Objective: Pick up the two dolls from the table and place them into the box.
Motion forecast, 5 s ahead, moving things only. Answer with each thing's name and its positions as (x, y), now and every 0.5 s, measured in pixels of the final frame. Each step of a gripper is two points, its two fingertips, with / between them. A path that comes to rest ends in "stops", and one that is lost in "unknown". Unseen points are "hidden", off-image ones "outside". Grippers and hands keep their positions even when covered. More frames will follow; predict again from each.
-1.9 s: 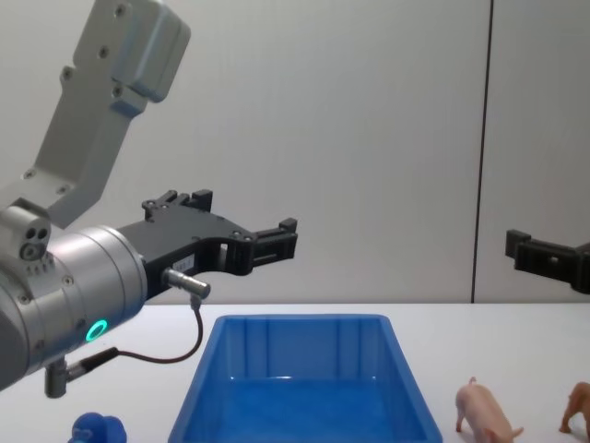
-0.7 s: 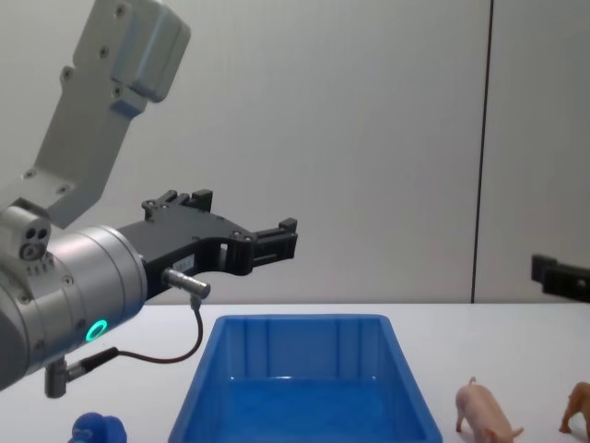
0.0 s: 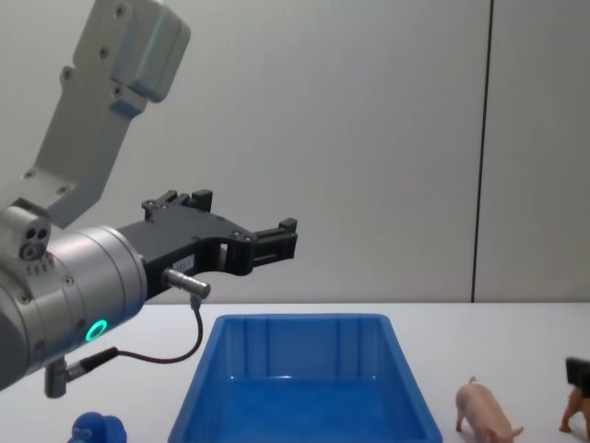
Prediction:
brown toy lion: (584, 412) (584, 412) (582, 412) (543, 334) (461, 275) (351, 351) (300, 417) (288, 419) (278, 421) stops
right gripper: (573, 371)/(588, 357) (584, 406)/(588, 391) outside (527, 291)/(561, 281) (461, 260)/(496, 252) (372, 256)/(416, 248) (369, 284)/(424, 275) (414, 313)/(478, 302) (452, 345)/(522, 332) (463, 393)/(528, 379) (473, 418)/(523, 408)

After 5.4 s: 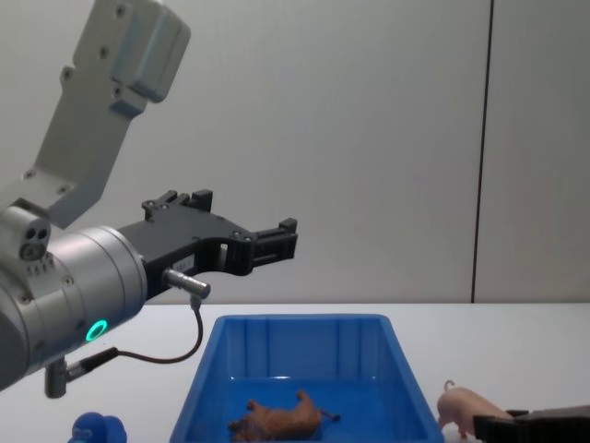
brown toy lion: (278, 421) (278, 421) (278, 421) (267, 424) stops
pink toy pig: (478, 417) (457, 342) (423, 272) (364, 383) (348, 413) stops
blue rubber duck: (98, 434) (98, 434) (98, 434) (98, 434) (98, 434) (98, 434) (98, 434) (98, 434) (98, 434) (97, 432) (94, 421)
left gripper: (204, 199)/(289, 229) (204, 199)/(289, 229) (204, 199)/(289, 229) (204, 199)/(289, 229) (204, 199)/(289, 229) (203, 199)/(289, 229) (183, 203)/(269, 232) (134, 239)/(222, 266) (89, 315)/(178, 339) (55, 378)/(141, 397) (62, 384)/(131, 400)
right gripper: (480, 427)/(513, 421) (458, 350)/(489, 343) (424, 278)/(454, 273) (348, 288)/(394, 283) (338, 299)/(403, 288) (399, 284)/(466, 270) (456, 268)/(522, 252) (475, 260)/(541, 244) (479, 258)/(546, 242) (483, 256)/(550, 240) (483, 256)/(551, 240)

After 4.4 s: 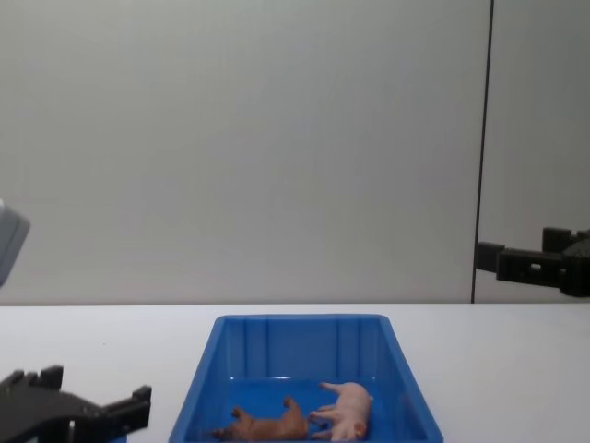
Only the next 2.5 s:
blue rubber duck: (98, 434) (95, 423) (92, 412) (113, 367) (193, 338) (261, 381)
left gripper: (53, 377)/(143, 397) (61, 383)/(133, 399) (68, 389)/(124, 402) (97, 355)/(139, 365) (177, 280)/(224, 294) (243, 254)/(303, 274)

